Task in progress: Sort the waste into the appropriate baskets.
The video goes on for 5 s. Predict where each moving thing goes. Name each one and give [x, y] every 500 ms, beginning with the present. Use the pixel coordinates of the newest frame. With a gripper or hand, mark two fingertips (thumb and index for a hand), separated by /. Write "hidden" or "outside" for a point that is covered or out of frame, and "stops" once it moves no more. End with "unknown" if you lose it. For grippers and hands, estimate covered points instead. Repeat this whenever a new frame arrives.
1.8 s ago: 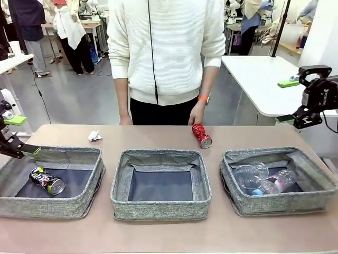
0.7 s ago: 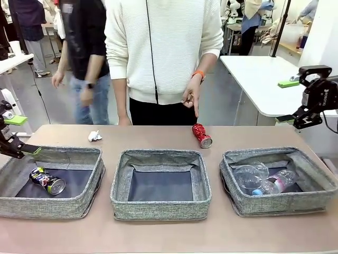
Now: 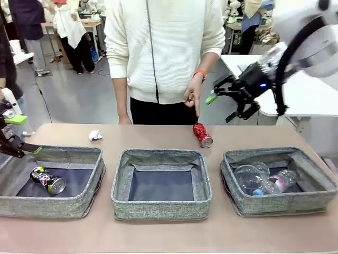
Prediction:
crushed red can: [202, 135] [202, 135] [202, 135] [202, 135] [202, 136] [202, 136] [201, 136] [201, 136] [200, 136] [210, 128] [232, 116]
hand on the right: [184, 101]/[198, 116] [183, 102]/[196, 117] [182, 101]/[196, 117] [182, 101]/[195, 116] [181, 101]/[194, 116] [181, 101]/[194, 116] [180, 101]/[194, 117] [180, 101]/[193, 117] [180, 102]/[193, 117] [179, 100]/[192, 115] [184, 115]/[192, 125]
robot's right gripper: [227, 121]/[209, 102] [221, 122]/[199, 111] [221, 125]/[201, 118] [219, 127]/[200, 125] [205, 138]/[188, 136] [206, 140]/[189, 138] [199, 141]/[196, 140] [199, 141]/[198, 141] [201, 141]/[197, 141] [203, 137]/[198, 136] [246, 122]/[240, 120]

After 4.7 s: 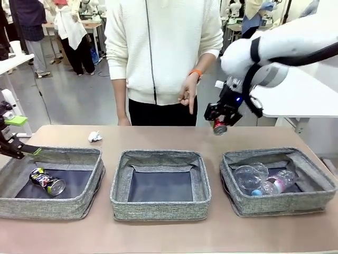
crushed red can: [217, 123] [241, 112] [196, 94] [148, 67] [122, 34] [140, 28] [170, 39] stops
hand on the left: [129, 131]/[125, 138] [126, 131]/[122, 138] [121, 132]/[117, 138] [117, 132]/[113, 139] [119, 132]/[115, 139] [128, 133]/[124, 140] [130, 132]/[126, 139] [131, 132]/[127, 139] [132, 132]/[128, 139] [131, 127]/[128, 133] [128, 115]/[129, 118]
hand on the right: [179, 99]/[192, 114] [187, 125]/[192, 132] [184, 127]/[188, 134] [182, 129]/[186, 136] [185, 131]/[188, 138] [191, 132]/[194, 139] stops
robot's right gripper: [216, 129]/[211, 128] [244, 123]/[237, 121] [230, 125]/[223, 123] [131, 76]/[120, 72] [128, 53]/[115, 49] [151, 49]/[139, 47] [180, 54]/[169, 54] [178, 55]/[166, 55] stops

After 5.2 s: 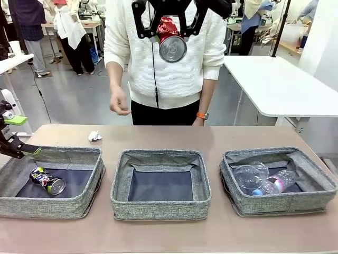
crushed red can: [170, 39] [170, 39] [170, 39] [146, 60] [88, 120] [59, 141] [50, 138] [66, 160] [81, 173] [88, 171] [88, 171]
crushed black and yellow can: [48, 181] [48, 181] [48, 181] [48, 181] [48, 181] [48, 181] [48, 181] [45, 183] [43, 184] stops
hand on the left: [127, 110]/[130, 112] [106, 116]/[95, 125] [100, 120]/[81, 131] [99, 120]/[79, 130] [99, 119]/[79, 131] [106, 119]/[90, 130] [117, 120]/[109, 130] [126, 127]/[122, 135] [126, 130]/[122, 136] [123, 130]/[119, 137] [121, 131]/[117, 138]
hand on the right: [193, 133]/[196, 140] [193, 133]/[196, 139] [193, 132]/[196, 139] [193, 132]/[196, 139] [192, 132]/[196, 139] [192, 132]/[195, 139] [192, 132]/[195, 139] [191, 132]/[195, 139] [189, 132]/[193, 139] [186, 131]/[189, 138] [181, 130]/[184, 138]
robot's left gripper: [23, 124]/[36, 149] [23, 124]/[36, 149] [23, 124]/[36, 149] [19, 134]/[30, 160] outside outside stops
robot's right gripper: [177, 55]/[166, 55] [177, 55]/[166, 55] [177, 55]/[166, 55] [155, 72]/[144, 73] [72, 145]/[62, 146] [70, 149]/[60, 151] [52, 147]/[43, 149] [69, 143]/[38, 150] [70, 144]/[37, 150] [84, 146]/[52, 152] [177, 147]/[154, 143]

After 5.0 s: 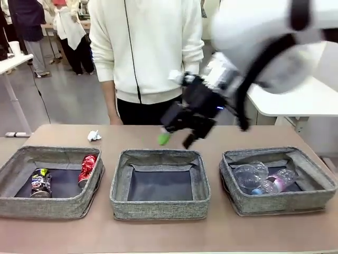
hand on the left: [121, 131]/[117, 138] [118, 131]/[114, 138] [123, 131]/[119, 138] [133, 131]/[129, 138] [135, 130]/[131, 137] [137, 130]/[132, 137] [136, 130]/[132, 137] [136, 130]/[131, 137] [135, 129]/[131, 136] [130, 121]/[123, 129] [119, 108]/[104, 119]
hand on the right: [181, 130]/[184, 138] [180, 130]/[183, 138] [183, 131]/[186, 138] [191, 132]/[194, 139] [193, 133]/[197, 140] stops
robot's left gripper: outside outside [4, 109]/[19, 134] [36, 105]/[48, 128] [56, 117]/[67, 143] [51, 126]/[62, 155] [53, 124]/[64, 152] stops
robot's right gripper: [177, 147]/[154, 143] [182, 148]/[160, 141] [203, 113]/[202, 84] [271, 141]/[282, 110] [311, 141]/[319, 112] [308, 143]/[317, 113] stops

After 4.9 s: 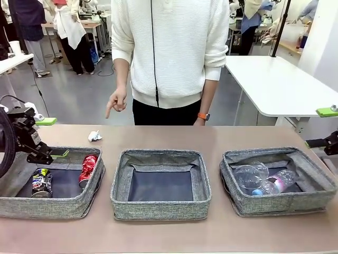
hand on the left: [120, 107]/[107, 118] [113, 112]/[98, 123] [113, 112]/[98, 122] [113, 112]/[98, 122] [113, 112]/[97, 123] [114, 111]/[98, 122] [115, 111]/[100, 122] [116, 112]/[104, 121] stops
robot's left gripper: [53, 124]/[64, 152] [53, 124]/[64, 152] [59, 124]/[65, 149] [88, 107]/[72, 118] [88, 106]/[71, 117] [85, 130]/[64, 135] [94, 126]/[74, 130] [109, 132]/[90, 136] [108, 135]/[95, 137] [103, 138]/[95, 139] [100, 140]/[100, 140]

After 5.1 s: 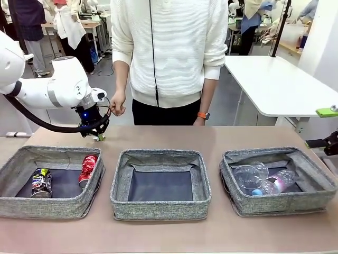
crumpled white paper: [98, 137] [92, 131] [63, 134] [53, 133] [68, 126] [105, 108] [157, 73] [177, 53] stops
hand on the left: [117, 113]/[106, 121] [117, 112]/[105, 123] [125, 125]/[120, 131] [120, 129]/[116, 136] [118, 131]/[114, 138] [122, 131]/[118, 138] [132, 131]/[128, 138] [134, 131]/[129, 138] [134, 131]/[129, 138] [137, 126]/[134, 132] [144, 114]/[147, 118]
hand on the right: [193, 133]/[196, 140] [192, 133]/[195, 140] [186, 132]/[190, 139] [181, 130]/[185, 137] [180, 129]/[184, 137] [184, 130]/[187, 137] [192, 131]/[195, 138] [194, 132]/[198, 139] stops
robot's left gripper: [100, 140]/[100, 140] [96, 135]/[96, 135] [71, 137]/[71, 137] [57, 132]/[57, 133] [59, 134]/[59, 134] [116, 111]/[115, 111] [168, 77]/[168, 77] [185, 55]/[185, 55] stops

